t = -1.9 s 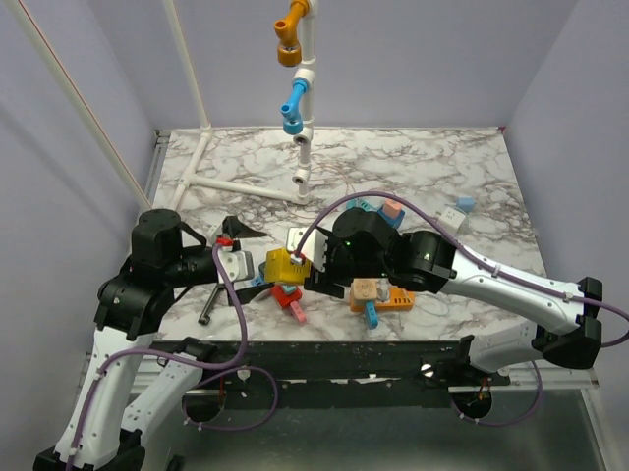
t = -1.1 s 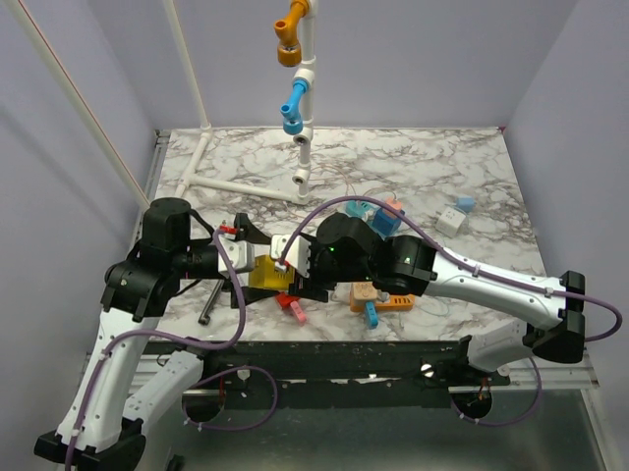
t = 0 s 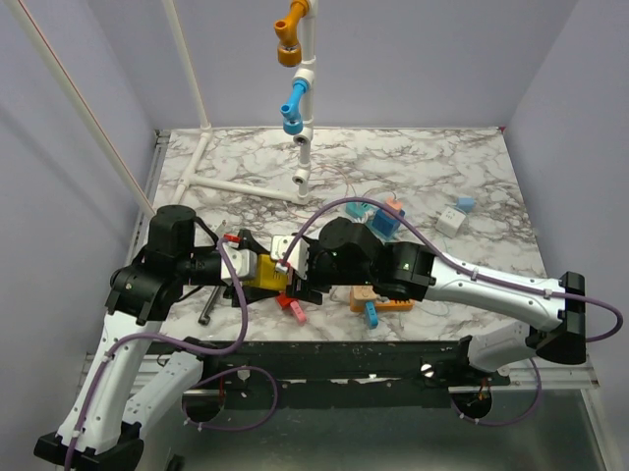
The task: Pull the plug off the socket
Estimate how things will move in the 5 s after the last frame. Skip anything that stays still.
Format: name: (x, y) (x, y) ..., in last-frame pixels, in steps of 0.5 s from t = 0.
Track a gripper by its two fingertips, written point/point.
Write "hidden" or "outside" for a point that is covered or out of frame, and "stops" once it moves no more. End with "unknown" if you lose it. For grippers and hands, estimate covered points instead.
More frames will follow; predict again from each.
yellow cube socket: (268, 272) (269, 277) (269, 278) (268, 281) (254, 284) (258, 253) hidden hidden (239, 216) (243, 222) (258, 223)
pink cube socket: hidden (301, 284) (301, 285) (300, 286) hidden hidden hidden hidden (431, 199) (439, 202) (439, 199)
robot's left gripper: (280, 260)/(281, 292) (281, 264)/(280, 296) (279, 264)/(279, 296) (277, 267)/(277, 299) (267, 264)/(268, 299) (267, 250)/(271, 282) (254, 202)/(268, 221) (241, 202)/(257, 215) (236, 212)/(253, 223) (234, 218)/(254, 230) (229, 206)/(256, 223)
robot's right gripper: (287, 290)/(290, 260) (288, 292)/(292, 262) (286, 292)/(292, 262) (284, 295)/(290, 265) (323, 307)/(329, 281) (326, 281)/(337, 256) (373, 181)/(398, 177) (423, 184)/(445, 193) (422, 197)/(443, 206) (430, 200)/(450, 210) (432, 179)/(461, 195)

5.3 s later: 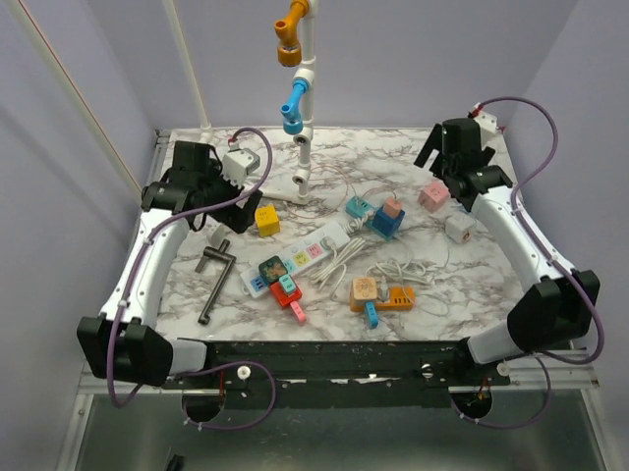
robot's left gripper: (225, 200)/(254, 220) (240, 245)/(264, 267) (246, 249)/(270, 268) (247, 247)/(269, 267) (246, 249)/(268, 269) (244, 251)/(267, 270) (246, 251)/(268, 269) (251, 246)/(271, 264) (246, 244)/(267, 266) (233, 243)/(255, 270) (241, 253)/(259, 283)
robot's right gripper: (425, 157)/(458, 173) (318, 233)/(359, 224) (281, 287)/(314, 268) (273, 287)/(301, 270) (279, 286)/(294, 276) (281, 285)/(291, 279) (281, 284)/(290, 278) (281, 284)/(290, 277) (281, 283)/(290, 277) (281, 282)/(291, 276) (287, 282)/(296, 275)

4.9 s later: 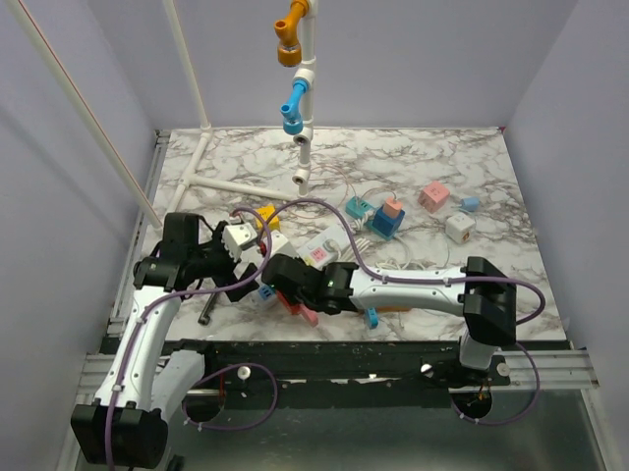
white power strip: (301, 264) (295, 230) (296, 234) (298, 239) (294, 244) (294, 250) (293, 250) (293, 251) (294, 251) stops
dark green cube adapter: hidden (276, 234) (276, 238) (276, 243) (277, 248) (278, 256) stops
red cube adapter: (293, 299) (287, 258) (289, 263) (290, 268) (291, 273) (293, 280) stops
small pink plug: (309, 314) (303, 278) (305, 282) (309, 286) (309, 291) (308, 301) stops
robot's left gripper: (241, 256)/(259, 285) (238, 244)/(249, 282) (250, 251)/(249, 283) (261, 249)/(256, 269) (262, 265)/(259, 271) (262, 269)/(259, 276) stops
robot's right gripper: (286, 284)/(295, 276) (288, 243)/(298, 238) (289, 246)/(299, 241) (290, 251)/(300, 245) (290, 256)/(299, 250) (271, 258)/(301, 239) (292, 280)/(320, 262) (291, 292)/(317, 274) (262, 253)/(291, 231) (269, 253)/(295, 232) (267, 267)/(288, 248)

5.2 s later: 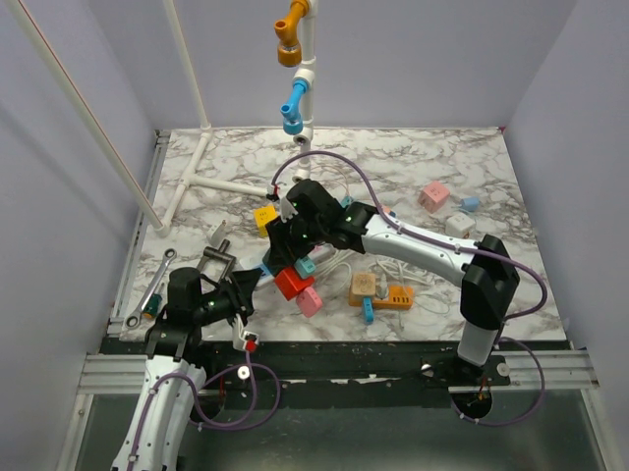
dark green cube adapter: (278, 259) (279, 258) (281, 258) (284, 259) (285, 259) (284, 259) (282, 260) (282, 259) (284, 253) (297, 250) (309, 245)
red cube adapter: (293, 281) (294, 281) (296, 281) (298, 282) (299, 281) (297, 282) (295, 284) (295, 284) (296, 277) (309, 275) (321, 271)
small pink plug: (309, 301) (309, 302) (310, 303) (311, 304) (312, 303) (311, 303) (309, 305) (309, 304) (311, 297) (323, 297) (334, 295)
small teal plug: (305, 266) (306, 266) (308, 267) (311, 268) (311, 267) (308, 269) (305, 271) (305, 271) (305, 261) (320, 260) (336, 258)
robot's left gripper: (261, 271)/(258, 278) (261, 270)/(258, 276) (263, 272)/(260, 279) (265, 273)/(262, 279) (265, 273)/(262, 279) (263, 276)/(260, 283) (263, 276)/(260, 282) (263, 276)/(260, 282) (264, 276)/(260, 282) (266, 276)/(261, 282) (263, 272)/(248, 292)
robot's right gripper: (271, 262)/(285, 251) (273, 260)/(289, 248) (276, 262)/(293, 250) (280, 262)/(297, 251) (282, 261)/(299, 250) (286, 262)/(313, 249) (272, 271)/(300, 257) (273, 269)/(292, 260) (273, 265)/(293, 256) (289, 258)/(309, 250) (297, 259)/(317, 251)

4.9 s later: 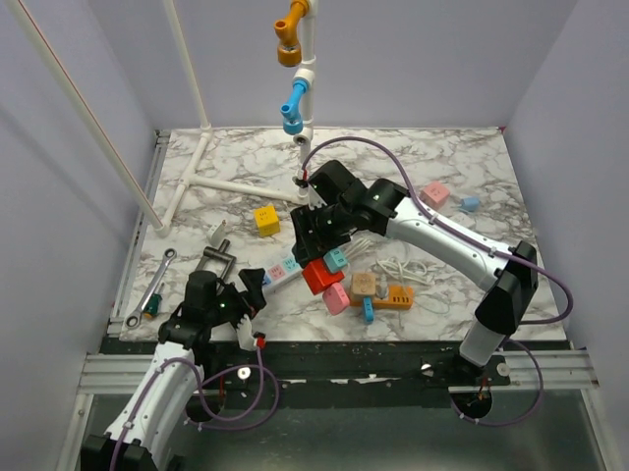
dark green cube adapter: (309, 248) (310, 229) (311, 211) (321, 195) (314, 200) (299, 215) (302, 215) (311, 207) (309, 205) (309, 207) (308, 211)
red cube adapter: (321, 275) (318, 258) (315, 242) (312, 228) (300, 234) (288, 251) (288, 250) (293, 242) (292, 241) (292, 242) (293, 246)
small pink plug: (335, 298) (328, 283) (321, 267) (311, 255) (295, 261) (287, 276) stops
small teal plug: (335, 260) (338, 249) (342, 238) (345, 232) (334, 239) (320, 252) (322, 254) (327, 248) (325, 245) (326, 246) hidden
robot's left gripper: (264, 273)/(250, 293) (251, 261)/(235, 287) (245, 222)/(267, 261) (290, 248)/(296, 278) (301, 245)/(303, 277) (302, 251)/(301, 275) (300, 253)/(299, 288) (300, 246)/(302, 278) (301, 260)/(302, 265) (301, 261)/(302, 266) (303, 269)/(302, 274)
robot's right gripper: (298, 259)/(318, 251) (295, 252)/(315, 245) (296, 218)/(314, 209) (311, 204)/(323, 189) (300, 209)/(307, 192) (286, 224)/(292, 206) (290, 223)/(296, 205) (298, 217)/(303, 198) (296, 215)/(301, 196) (297, 215)/(303, 194) (299, 220)/(305, 197)

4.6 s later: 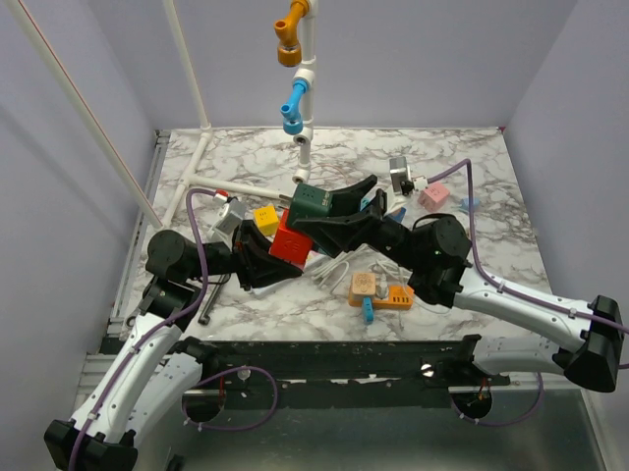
dark green cube adapter: (310, 207) (308, 211) (306, 215) (335, 197) (384, 155) (363, 173) (355, 190) (349, 196) (343, 198) (317, 211) (289, 222)
red cube adapter: (293, 242) (293, 247) (293, 251) (313, 228) (346, 183) (336, 203) (334, 221) (330, 227) (325, 229) (305, 244) (283, 257)
small pink plug: (284, 267) (285, 272) (286, 275) (288, 278) (283, 259) (258, 230) (244, 238) hidden hidden (241, 253) (241, 253)
small teal plug: (326, 246) hidden hidden hidden (375, 208) hidden (368, 239) (365, 240) (361, 242) (340, 250) (317, 258)
robot's left gripper: (301, 261)/(302, 266) (303, 271)/(303, 277) (303, 273)/(303, 279) (303, 279)/(303, 285) (300, 272)/(301, 278) (257, 233)/(261, 235) (246, 239)/(250, 240) (229, 250)/(251, 254) (230, 228)/(258, 242) (237, 228)/(258, 271) (249, 239)/(264, 282)
robot's right gripper: (298, 216)/(304, 194) (298, 221)/(304, 198) (296, 224)/(302, 200) (300, 213)/(308, 189) (372, 159)/(382, 132) (341, 183)/(357, 165) (337, 201)/(352, 186) (336, 201)/(351, 186) (328, 204)/(345, 190) (301, 220)/(312, 205) (278, 234)/(286, 220)

